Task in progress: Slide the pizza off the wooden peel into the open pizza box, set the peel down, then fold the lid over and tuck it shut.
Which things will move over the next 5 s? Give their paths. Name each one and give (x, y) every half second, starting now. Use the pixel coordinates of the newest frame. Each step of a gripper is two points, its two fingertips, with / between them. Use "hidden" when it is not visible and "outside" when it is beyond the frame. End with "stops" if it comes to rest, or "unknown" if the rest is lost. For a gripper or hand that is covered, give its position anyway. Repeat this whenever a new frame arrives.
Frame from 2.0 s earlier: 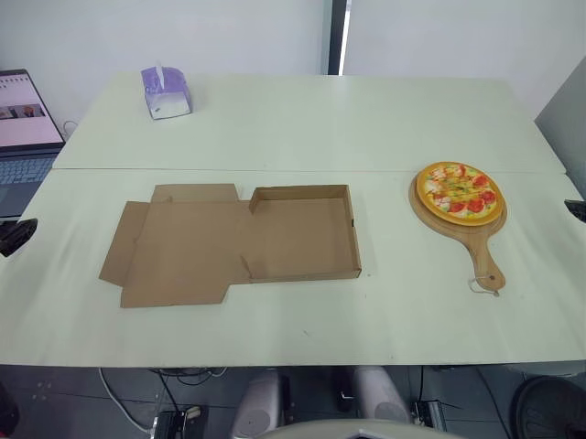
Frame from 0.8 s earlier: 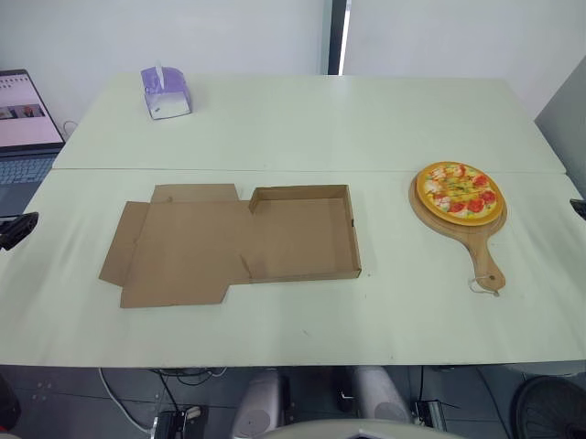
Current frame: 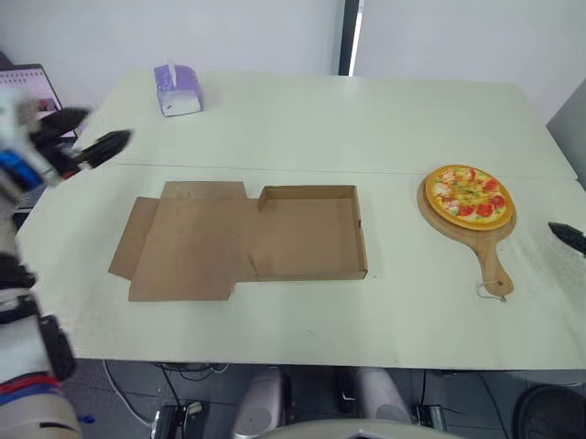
pizza: (469, 197) (464, 194) (464, 194) (464, 194) (464, 190) (386, 137) (346, 141) (333, 182) (319, 224) (316, 243) (318, 246)
wooden pizza peel: (471, 219) (465, 216) (465, 216) (465, 216) (467, 212) (393, 154) (356, 138) (343, 150) (331, 162) (352, 136) (429, 150)
left gripper: (91, 111)/(132, 133) (344, 124)/(352, 180) (376, 142)/(381, 204) (363, 137)/(372, 198) (353, 123)/(364, 181) (276, 113)/(294, 163) (236, 113)/(256, 159) (219, 121)/(241, 165) (203, 128)/(226, 171) (211, 132)/(232, 176) (280, 126)/(296, 176)
right gripper: (548, 223)/(551, 223) (483, 271)/(520, 255) (468, 253)/(504, 249) (468, 246)/(485, 244) (474, 247)/(493, 243) (421, 197)/(437, 184) (394, 183)/(407, 166) (384, 192)/(395, 174) (374, 200)/(383, 182) (392, 177)/(405, 158) (457, 192)/(475, 179)

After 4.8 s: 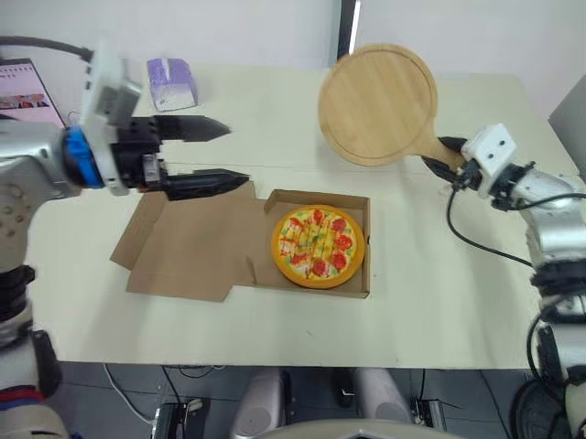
wooden pizza peel: (384, 111) (496, 209) (493, 216) (489, 223) (496, 230) stops
cardboard pizza box: (242, 241) (244, 240) (240, 241) (237, 242) (244, 240) (244, 239) (246, 239) (246, 239) (244, 237) (250, 224) (271, 199)
left gripper: (232, 131)/(250, 177) (353, 120)/(366, 173) (286, 154)/(307, 188) (219, 189)/(247, 204) (146, 274)/(152, 273) (119, 302)/(119, 316) (140, 279)/(140, 299) (156, 262)/(155, 287) (160, 261)/(159, 279) (169, 246)/(169, 253) (196, 197)/(194, 203)
right gripper: (421, 157)/(437, 138) (512, 245)/(533, 241) (440, 213)/(460, 194) (367, 181)/(387, 148) (280, 199)/(292, 153) (255, 234)/(252, 177) (261, 225)/(262, 169) (265, 218)/(269, 163) (268, 215)/(273, 160) (284, 216)/(289, 168) (319, 222)/(322, 191)

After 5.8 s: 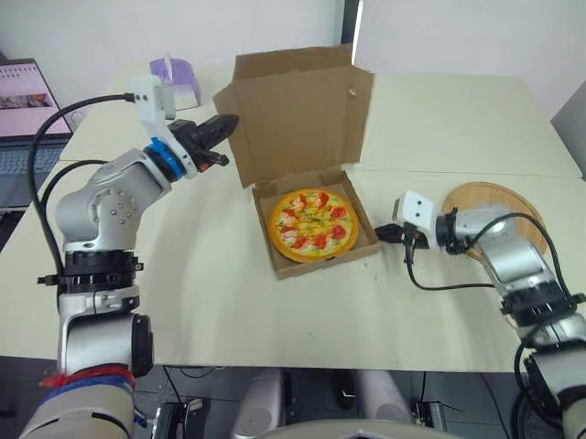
pizza: (313, 225) (307, 227) (307, 227) (306, 227) (305, 226) (304, 226) (304, 226) (304, 226) (303, 224) (300, 223) (295, 224)
cardboard pizza box: (304, 158) (314, 163) (315, 165) (315, 165) (312, 165) (309, 164) (307, 164) (307, 158) (302, 159) (297, 166) (292, 178)
left gripper: (238, 117)/(235, 123) (264, 109)/(261, 116) (267, 111)/(264, 117) (270, 112)/(265, 116) (271, 114)/(258, 111) (272, 116)/(252, 105) (260, 115)/(253, 117) (257, 108)/(254, 113) (251, 112)/(248, 117) (244, 121)/(241, 125) (238, 135)/(234, 137)
right gripper: (375, 233)/(375, 229) (362, 227)/(368, 220) (375, 155)/(398, 135) (371, 136)/(400, 119) (370, 126)/(387, 117) (368, 116)/(375, 115) (367, 118)/(374, 116) (368, 111)/(374, 109) (359, 110)/(365, 108) (353, 117)/(360, 115) (348, 130)/(355, 128)

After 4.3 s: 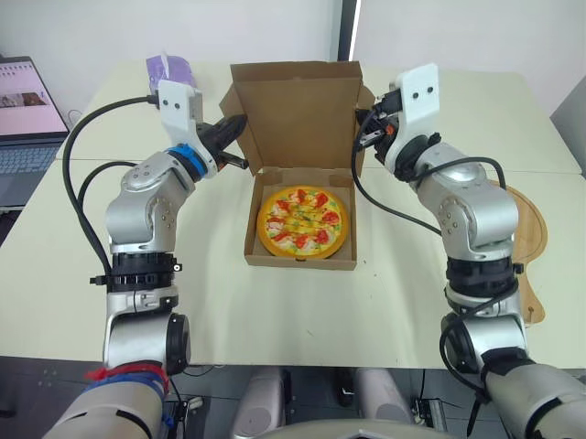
pizza: (302, 223) (297, 223) (293, 224) (293, 224) (293, 224) (290, 224) (288, 224) (283, 224) (274, 223) (269, 223) (261, 227)
wooden pizza peel: (496, 231) (491, 229) (487, 227) (487, 227) (487, 227) (486, 227) (484, 227) (483, 227) (484, 227) (485, 229) (480, 227)
cardboard pizza box: (299, 161) (294, 173) (290, 185) (288, 176) (288, 178) (287, 190) (285, 202) (281, 213) (270, 215) (264, 215) (256, 220)
left gripper: (246, 115)/(244, 121) (240, 131)/(236, 133) (234, 142)/(231, 144) (231, 138)/(228, 140) (231, 138)/(226, 140) (230, 153)/(223, 153) (229, 167)/(220, 167) (229, 183)/(215, 181) (219, 207)/(192, 200) (173, 215)/(158, 211) (202, 184)/(198, 188)
right gripper: (355, 111)/(362, 109) (351, 125)/(357, 123) (345, 136)/(352, 134) (341, 125)/(348, 123) (340, 126)/(347, 124) (338, 141)/(344, 139) (335, 157)/(342, 154) (331, 170)/(338, 166) (321, 174)/(327, 169) (315, 176)/(320, 171) (307, 186)/(312, 181)

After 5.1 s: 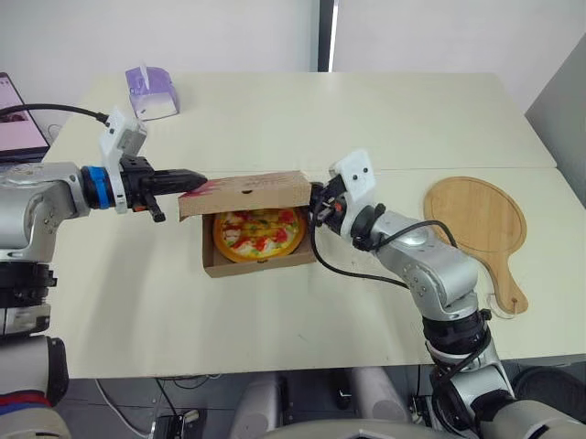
cardboard pizza box: (255, 221) (260, 221) (261, 220) (264, 221) stops
left gripper: (208, 178)/(206, 183) (215, 184)/(212, 187) (222, 187)/(219, 189) (229, 206)/(226, 209) (232, 205)/(229, 208) (235, 207)/(232, 209) (237, 209)/(234, 212) (239, 212)/(236, 216) stops
right gripper: (306, 187)/(310, 183) (306, 232)/(320, 209) (337, 218)/(343, 199) (324, 188)/(329, 170) (316, 226)/(318, 188) (317, 239)/(319, 196) (325, 237)/(328, 197) (334, 234)/(337, 198) (338, 229)/(340, 218) (325, 228)/(326, 225) (318, 234)/(319, 230)

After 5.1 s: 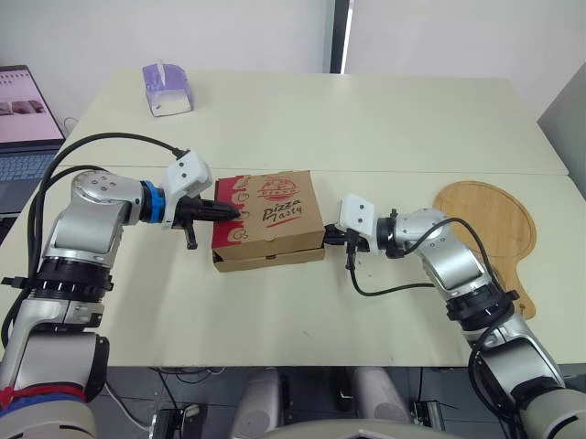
right gripper: (318, 236)/(319, 231) (321, 231)/(322, 227) (326, 216)/(328, 213) (290, 237)/(291, 234) (287, 248)/(288, 246) (294, 238)/(295, 235) (328, 209)/(329, 206) (317, 227)/(318, 223) (312, 227)/(313, 224) (310, 230)/(311, 227) (310, 234)/(311, 230)

